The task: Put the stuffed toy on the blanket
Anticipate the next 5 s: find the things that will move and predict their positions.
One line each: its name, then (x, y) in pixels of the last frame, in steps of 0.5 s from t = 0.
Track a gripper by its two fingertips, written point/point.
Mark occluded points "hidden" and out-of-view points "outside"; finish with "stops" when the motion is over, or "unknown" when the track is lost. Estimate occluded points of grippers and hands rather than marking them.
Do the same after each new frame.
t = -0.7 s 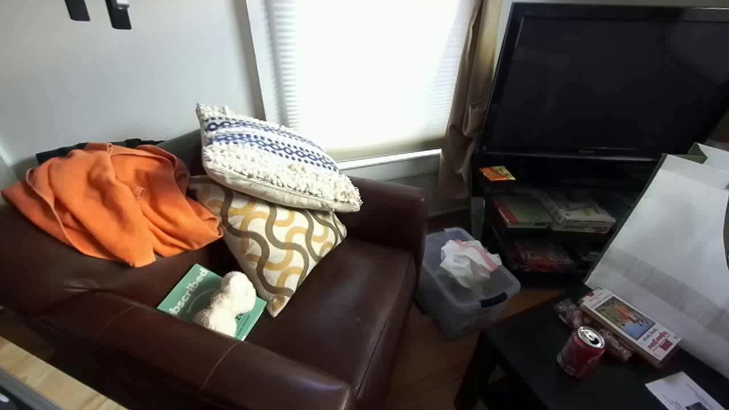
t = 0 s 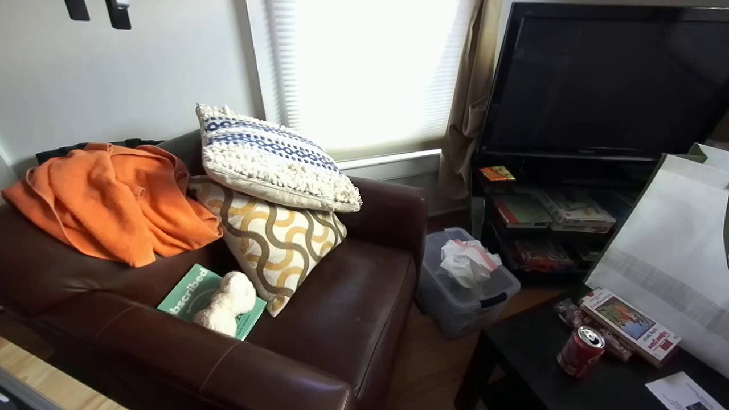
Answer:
gripper: (122, 29)/(83, 21) (152, 84)/(116, 73) (171, 183)/(131, 171) (171, 209)/(132, 197) (187, 233)/(158, 222) (197, 294)/(177, 283) (215, 290)/(195, 279) (237, 288)/(212, 276) (242, 296)/(223, 288) (237, 297)/(232, 295) (232, 297)/(229, 296)

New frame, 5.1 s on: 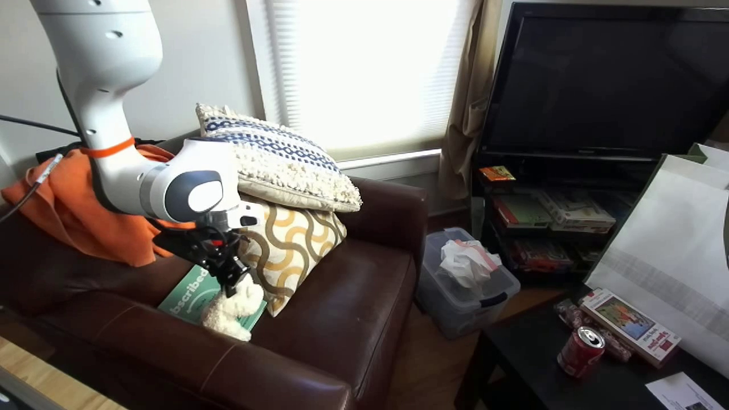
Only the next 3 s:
white stuffed toy: (231, 306) (184, 240) (136, 173) (95, 148) (55, 129) (48, 130) (66, 146)
gripper: (233, 294)/(230, 293) (221, 234)/(218, 231) (143, 143)/(139, 140) (131, 145)/(127, 142) (42, 108)/(39, 105) (63, 112)/(63, 109) (93, 142)/(95, 138)

